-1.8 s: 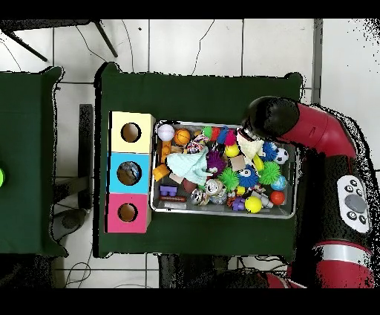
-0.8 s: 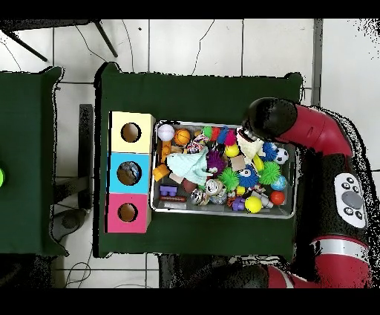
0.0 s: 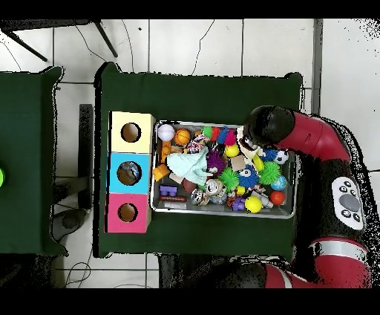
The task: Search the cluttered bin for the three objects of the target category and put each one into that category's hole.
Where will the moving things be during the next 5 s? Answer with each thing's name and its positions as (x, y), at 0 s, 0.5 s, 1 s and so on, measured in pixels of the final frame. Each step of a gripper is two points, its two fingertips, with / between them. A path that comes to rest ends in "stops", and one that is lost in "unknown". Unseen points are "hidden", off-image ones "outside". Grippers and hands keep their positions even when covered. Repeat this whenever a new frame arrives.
cream cloth: (249, 144) (249, 144) (249, 144) (249, 144) (249, 144) (249, 144) (248, 143) (247, 144) (241, 147) (229, 152) (210, 155)
mint cloth: (190, 166) (190, 166) (190, 166) (190, 166) (190, 166) (190, 166) (190, 166) (190, 166) (188, 166) (182, 169) (176, 171)
multicoloured fuzzy toy: (220, 135) (220, 135) (220, 135) (220, 135) (220, 135) (219, 135) (217, 135) (215, 135) (213, 135) (210, 137) (206, 140)
gripper: (250, 140)/(257, 130) (242, 155)/(249, 145) (240, 158)/(246, 148) (243, 157)/(249, 147) (242, 158)/(248, 149) (238, 161)/(244, 152) (238, 156)/(240, 153) (238, 156)/(238, 156) (224, 162)/(224, 162) (198, 166)/(198, 166) (174, 172)/(174, 172)

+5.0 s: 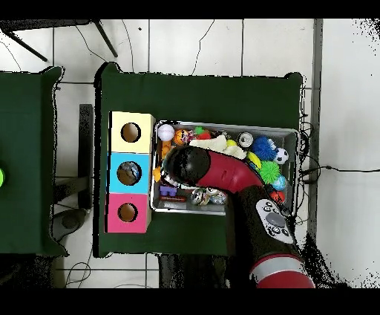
cream cloth: (210, 155) (192, 159) (185, 161) (185, 162) (186, 162) (190, 160) (192, 159) (195, 158) stops
gripper: (172, 173)/(172, 173) (151, 174)/(151, 174) (147, 174)/(147, 174) (161, 170)/(161, 170) (170, 165)/(170, 165) (187, 154)/(188, 153) (194, 159)/(199, 149) (204, 168)/(210, 158) (216, 155)/(223, 144) (247, 146)/(255, 135) (261, 154)/(268, 144)

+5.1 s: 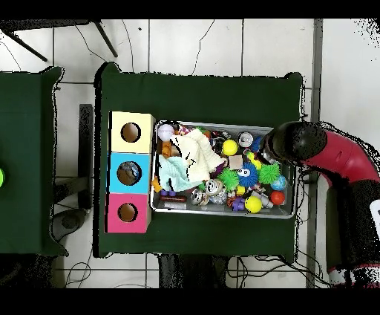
gripper: (260, 155)/(267, 146) (252, 157)/(258, 148) (250, 158)/(256, 148) (249, 161)/(254, 151) (246, 167)/(251, 157) (243, 169)/(248, 160) (240, 173)/(244, 164) (245, 178)/(249, 168) (251, 180)/(254, 170) stops

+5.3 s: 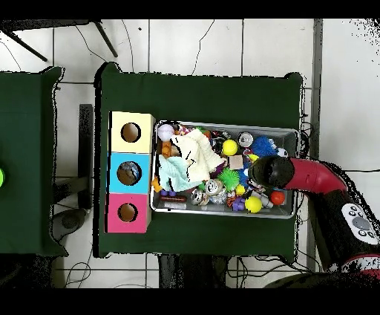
blue spiky ball with eyes: (247, 177) (246, 177) (242, 177) (237, 178) hidden hidden (218, 178) (209, 177) (207, 177) (216, 177) (227, 177)
gripper: (251, 181)/(255, 171) (249, 182)/(253, 172) (242, 183)/(246, 173) (234, 179)/(235, 176) (235, 178)/(235, 178) (235, 178)/(235, 178) (221, 183)/(221, 183) (203, 183)/(203, 183) (202, 183)/(202, 183) (207, 185)/(207, 185) (227, 181)/(227, 181)

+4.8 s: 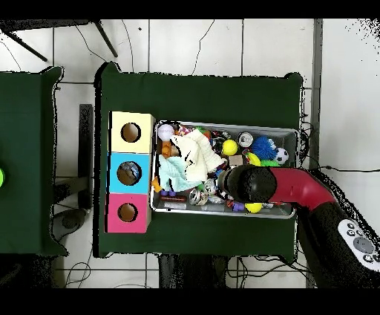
blue spiky ball with eyes: (223, 177) (233, 176) (242, 173) (248, 172) (251, 172) (249, 176) (249, 177) (249, 177) hidden hidden (250, 171)
gripper: (220, 183)/(220, 183) (236, 177)/(236, 177) (248, 172)/(248, 172) (254, 169)/(254, 169) (257, 173)/(260, 163) (259, 173)/(263, 162) (246, 166)/(250, 155) (222, 173)/(226, 161) (214, 185)/(217, 174) (215, 190)/(218, 179) (213, 187)/(217, 176)

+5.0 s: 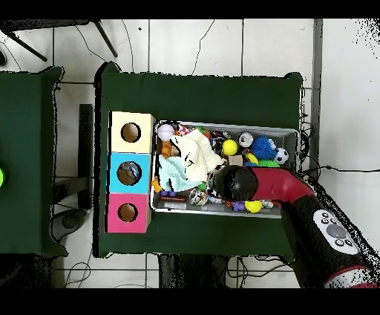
yellow ball: (253, 204) (253, 204) (253, 204) (254, 205) (256, 205) hidden hidden hidden (281, 208) stops
purple toy block: (239, 204) (239, 204) (239, 204) hidden hidden hidden hidden hidden (261, 206) stops
gripper: (213, 187)/(217, 176) (207, 187)/(210, 176) (207, 187)/(210, 177) (219, 200)/(221, 189) (241, 201)/(243, 190) (256, 204)/(259, 193) (254, 203)/(257, 192) (243, 197)/(247, 186) (228, 189)/(232, 179) (228, 186)/(233, 176) (231, 181)/(237, 170)

